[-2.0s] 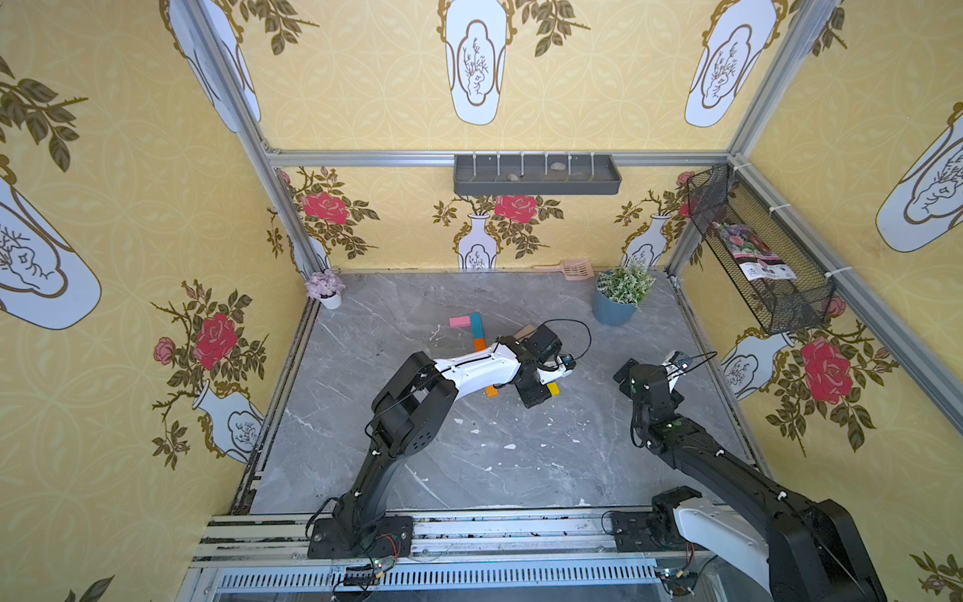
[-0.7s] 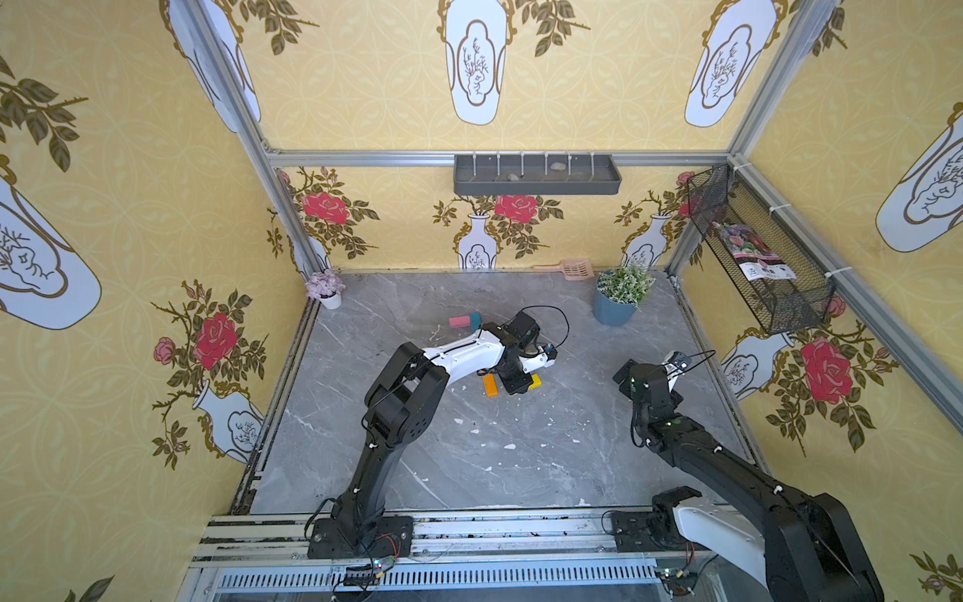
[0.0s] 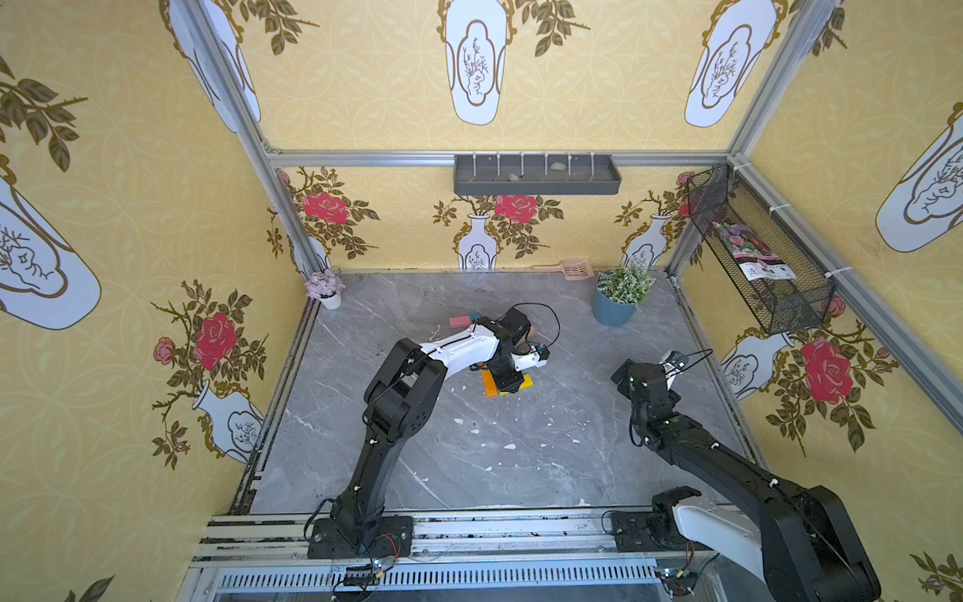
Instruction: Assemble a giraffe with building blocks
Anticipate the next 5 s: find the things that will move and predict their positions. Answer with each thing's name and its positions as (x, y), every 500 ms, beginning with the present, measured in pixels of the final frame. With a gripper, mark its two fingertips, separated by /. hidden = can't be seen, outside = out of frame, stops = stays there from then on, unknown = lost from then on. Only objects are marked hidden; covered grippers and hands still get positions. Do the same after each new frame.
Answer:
robot's left gripper: (511, 382)/(516, 391) (510, 376)/(517, 392) (511, 329)/(533, 359) (432, 354)/(470, 356) (436, 359)/(468, 353) (448, 359)/(479, 352) (448, 358)/(479, 351) (448, 357)/(479, 351) (447, 357)/(478, 351) (454, 381)/(482, 368) (476, 388)/(503, 375)
robot's right gripper: (628, 363)/(660, 386) (627, 363)/(659, 386) (622, 359)/(655, 380) (570, 353)/(598, 362) (517, 372)/(540, 373) (511, 377)/(534, 380) (508, 381)/(530, 383) (509, 383)/(531, 384) (507, 384)/(529, 385) (527, 365)/(552, 367) (555, 367)/(583, 371)

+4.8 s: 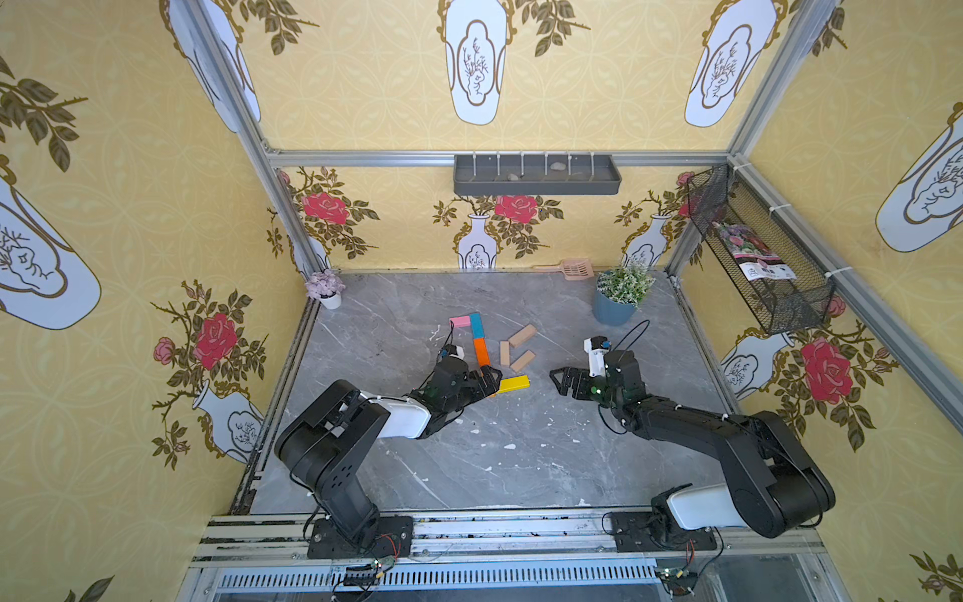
robot's left gripper: (474, 387)/(500, 374) (475, 395)/(504, 382) (478, 394)/(507, 381) (483, 393)/(512, 380) (485, 393)/(514, 380) (486, 392)/(515, 379) (481, 375)/(512, 363) (420, 363)/(455, 349) (424, 361)/(459, 352) (429, 362)/(464, 354) (431, 363)/(466, 355)
robot's right gripper: (551, 373)/(579, 376) (556, 366)/(583, 369) (556, 365)/(583, 368) (557, 363)/(584, 367) (558, 363)/(585, 367) (558, 363)/(585, 367) (563, 361)/(591, 366) (533, 340)/(567, 346) (517, 331)/(548, 337) (516, 326)/(542, 333) (534, 333)/(549, 340)

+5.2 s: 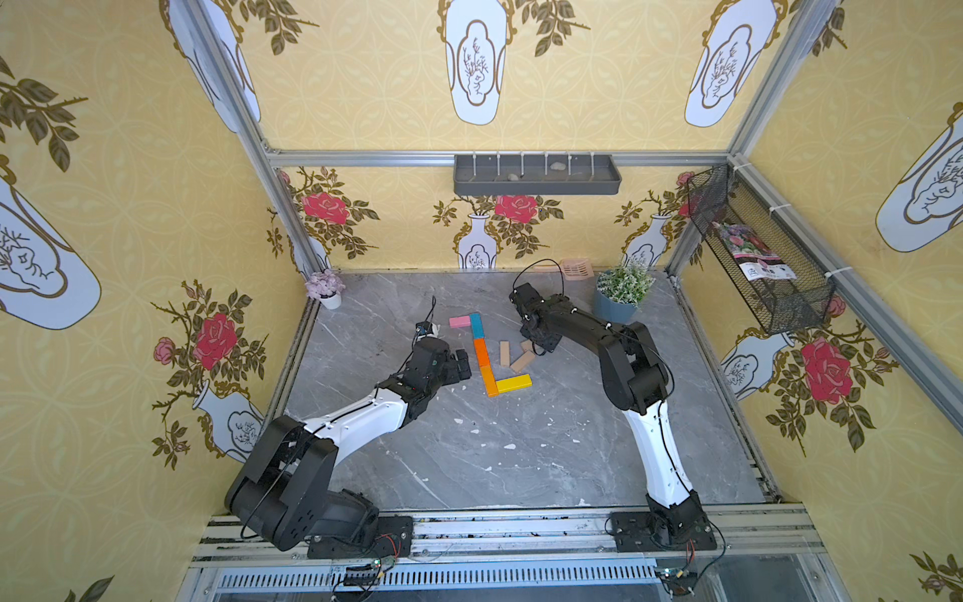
plain wooden block: (534, 342) (537, 344) (549, 356) (567, 377) (560, 376) (555, 373) (550, 371) stops
robot's right gripper: (536, 334)/(552, 343) (534, 335)/(547, 346) (554, 345)/(562, 354) (576, 376)/(583, 386) (561, 371)/(566, 381) (557, 370)/(562, 380) (547, 356)/(556, 377) (565, 349)/(584, 377) (545, 343)/(575, 355) (539, 350)/(568, 360) (535, 351)/(563, 361)

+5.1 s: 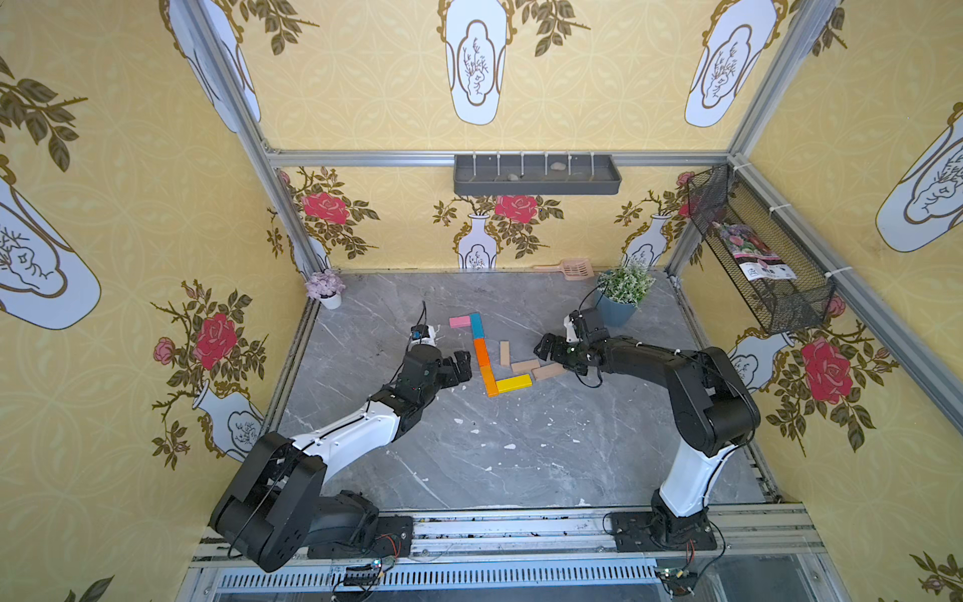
plain wooden block: (504, 352) (504, 352) (504, 352) (504, 352) (504, 352) (504, 352) (506, 349) (509, 343) hidden (492, 424) (492, 422)
robot's left gripper: (436, 362)/(469, 354) (436, 362)/(469, 354) (436, 362)/(469, 354) (436, 361)/(469, 354) (409, 364)/(443, 350) (405, 374)/(436, 356) (415, 368)/(446, 351) stops
robot's right gripper: (535, 351)/(562, 362) (533, 352)/(560, 362) (531, 353)/(558, 363) (534, 346)/(563, 356) (497, 340)/(523, 339) (492, 353)/(511, 350) (499, 347)/(507, 346) (506, 342)/(514, 341) (501, 412)/(510, 412) (490, 421)/(499, 422) (487, 415)/(497, 416)

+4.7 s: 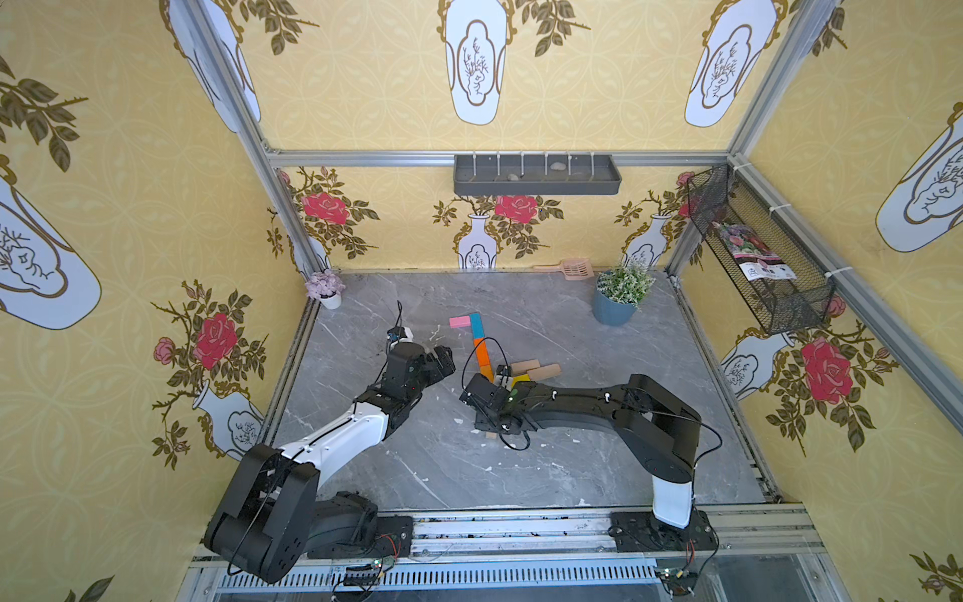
plain wooden block: (525, 366) (525, 366) (525, 366) (525, 366) (525, 366) (525, 366) hidden hidden (525, 361) (532, 353) (536, 349)
robot's right gripper: (487, 418)/(496, 419) (489, 413)/(498, 414) (489, 410)/(499, 412) (485, 408)/(507, 411) (512, 342)/(537, 347) (497, 356)/(521, 358) (492, 364)/(515, 365) (493, 370)/(516, 371) (493, 366)/(515, 367) (504, 342)/(526, 343) (524, 349)/(543, 343)

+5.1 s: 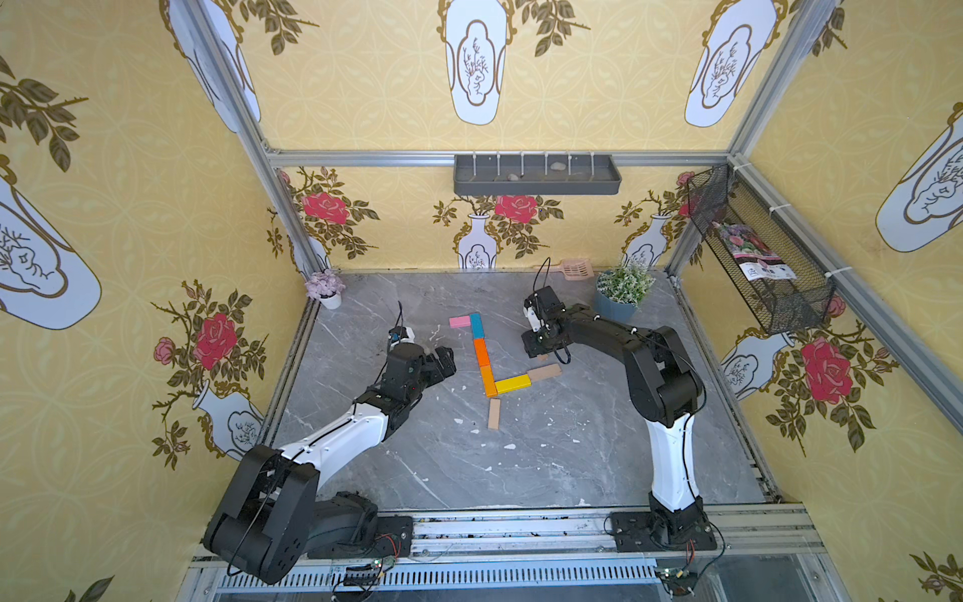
plain wooden block: (536, 349) hidden hidden hidden hidden hidden hidden hidden (560, 397) stops
robot's right gripper: (526, 350)/(543, 344) (530, 346)/(536, 344) (543, 332)/(550, 330) (549, 400)/(556, 396) (557, 397)/(565, 395) (553, 395)/(560, 392) (550, 390)/(571, 382) (537, 416)/(556, 416) (540, 416)/(558, 419) (542, 405)/(560, 409) (539, 400)/(558, 404)

